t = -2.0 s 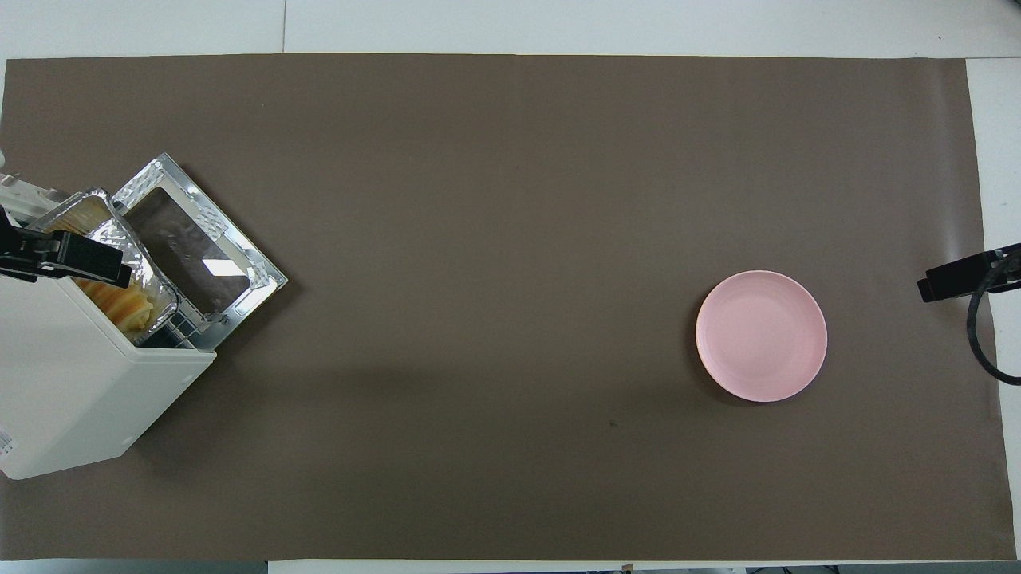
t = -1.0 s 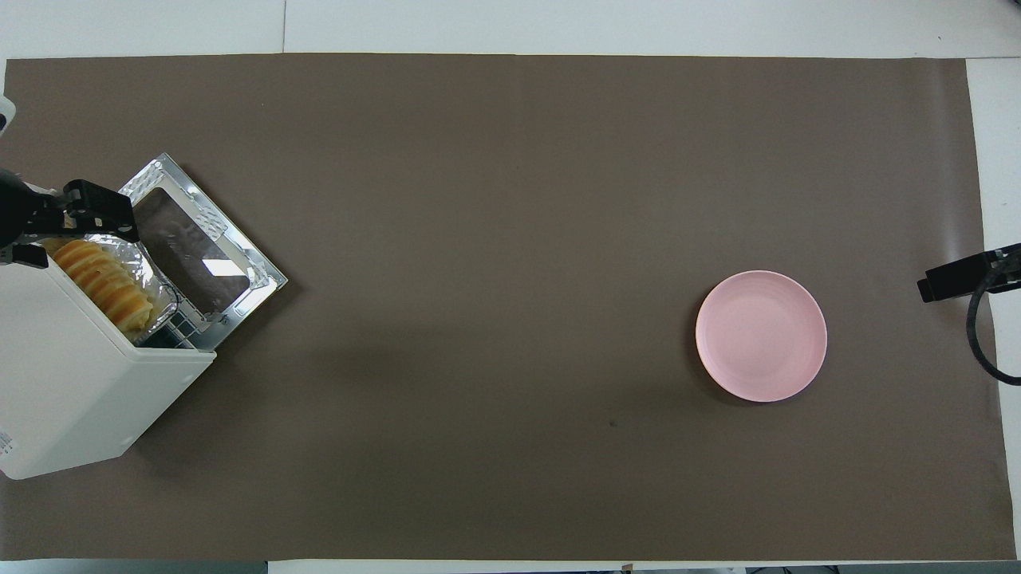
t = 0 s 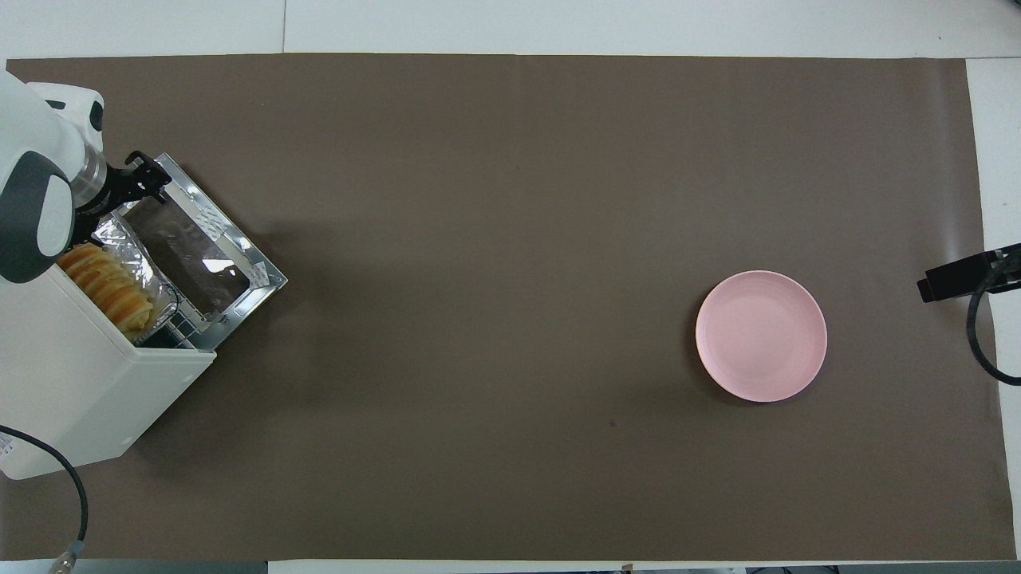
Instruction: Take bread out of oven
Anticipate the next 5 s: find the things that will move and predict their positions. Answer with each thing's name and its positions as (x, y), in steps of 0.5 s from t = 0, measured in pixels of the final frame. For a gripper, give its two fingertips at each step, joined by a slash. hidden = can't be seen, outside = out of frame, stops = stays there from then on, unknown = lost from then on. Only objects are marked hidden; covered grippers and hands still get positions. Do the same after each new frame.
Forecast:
foil tray: (108, 268) (111, 268) (129, 266) (187, 244) (336, 245) (454, 275) (466, 286) stops
golden ridged bread: (104, 285) (106, 285) (123, 278) (185, 246) (336, 245) (448, 279) (459, 291) stops
robot's left gripper: (155, 197)/(97, 237) (173, 219)/(131, 258) (158, 249)/(156, 250) (205, 191)/(204, 192) (397, 211)/(396, 212) (495, 284)/(494, 284) (513, 284)/(483, 283) (412, 242)/(343, 252) (206, 295)/(122, 303) (161, 314)/(77, 321) (159, 311)/(75, 316)
robot's right gripper: (1019, 273)/(930, 290) (1015, 273)/(925, 291) (1014, 273)/(924, 291) (1014, 273)/(924, 291) (1014, 273)/(924, 291) (1014, 273)/(924, 291) (1011, 273)/(922, 292) (920, 261)/(834, 280) (687, 257)/(614, 268) (540, 270)/(480, 271) (536, 257)/(480, 256)

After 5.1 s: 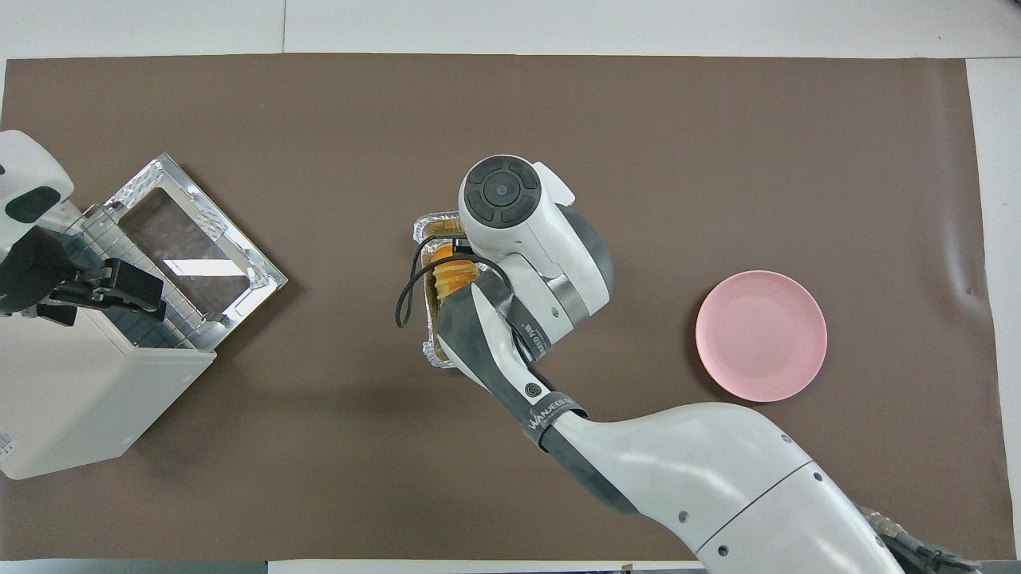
foil tray: (466, 287) (467, 286) (474, 283) (593, 217) (679, 176) (724, 164) (724, 164) (724, 164) (724, 164) (733, 161) (738, 158)
golden ridged bread: (459, 292) (461, 291) (466, 286) (583, 223) (666, 184) (708, 171) (708, 171) (708, 171) (708, 171) (717, 169) (725, 166)
robot's right gripper: (537, 256)/(482, 255) (522, 260)/(501, 260) (517, 256)/(516, 256) (634, 182)/(633, 182) (744, 137)/(743, 137) (757, 134)/(756, 135) (776, 134)/(742, 141) (755, 129)/(698, 143) (746, 147)/(692, 160) (726, 148)/(710, 152) (735, 147)/(731, 148)

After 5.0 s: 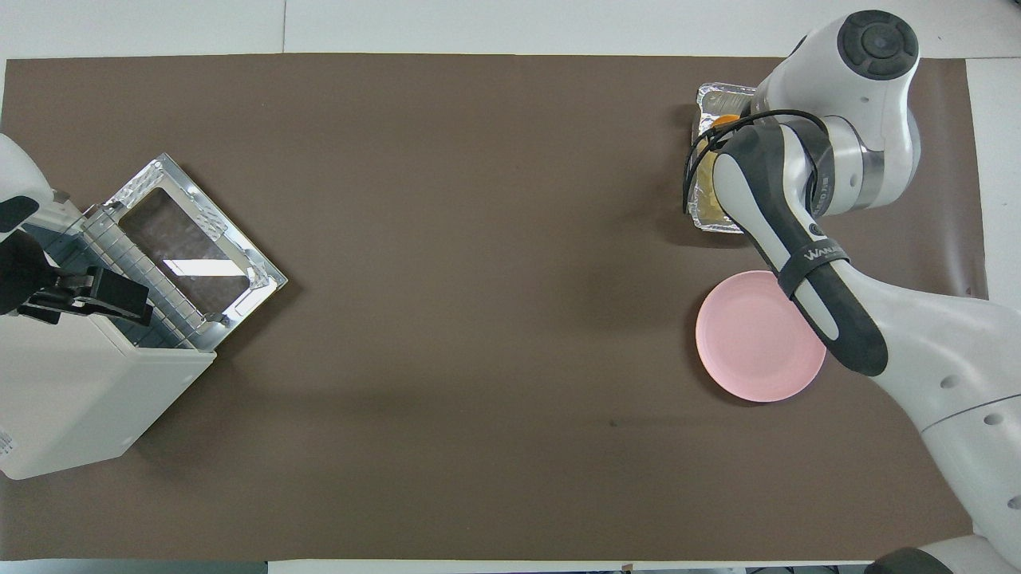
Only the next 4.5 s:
golden ridged bread: (726, 166) (771, 213) (766, 304) (758, 342) (751, 344) stops
robot's right gripper: (737, 147)/(732, 148) (775, 194)/(769, 195) (774, 297)/(769, 298) (762, 327)/(757, 328) (780, 322)/(750, 327) (836, 292)/(768, 302) (879, 267)/(803, 281) (952, 277)/(868, 297) (991, 277)/(903, 294) (995, 266)/(906, 283)

